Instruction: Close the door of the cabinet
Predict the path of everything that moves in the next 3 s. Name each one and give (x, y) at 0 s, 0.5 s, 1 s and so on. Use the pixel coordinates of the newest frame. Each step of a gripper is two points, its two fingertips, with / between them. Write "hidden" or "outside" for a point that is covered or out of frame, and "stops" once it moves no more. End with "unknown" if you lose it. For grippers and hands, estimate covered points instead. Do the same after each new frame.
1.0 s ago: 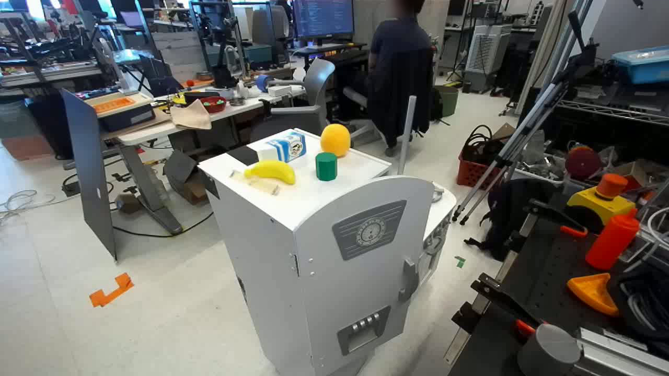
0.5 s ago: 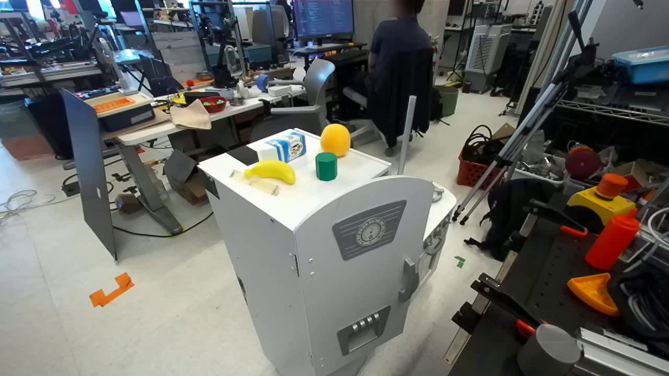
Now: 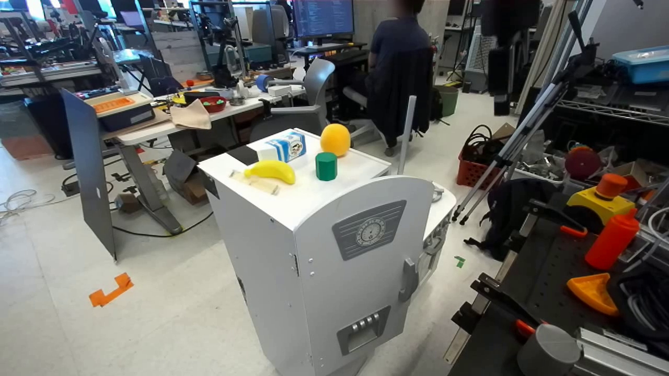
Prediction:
grey toy fridge door: (363, 269) (363, 269) (363, 269) (360, 267) (346, 257) stops
gripper: (513, 93)/(503, 113) (457, 153)/(461, 175) (442, 165)/(457, 188) (426, 167)/(438, 193) (409, 159)/(407, 185) (415, 150)/(410, 176) (449, 115)/(441, 143)

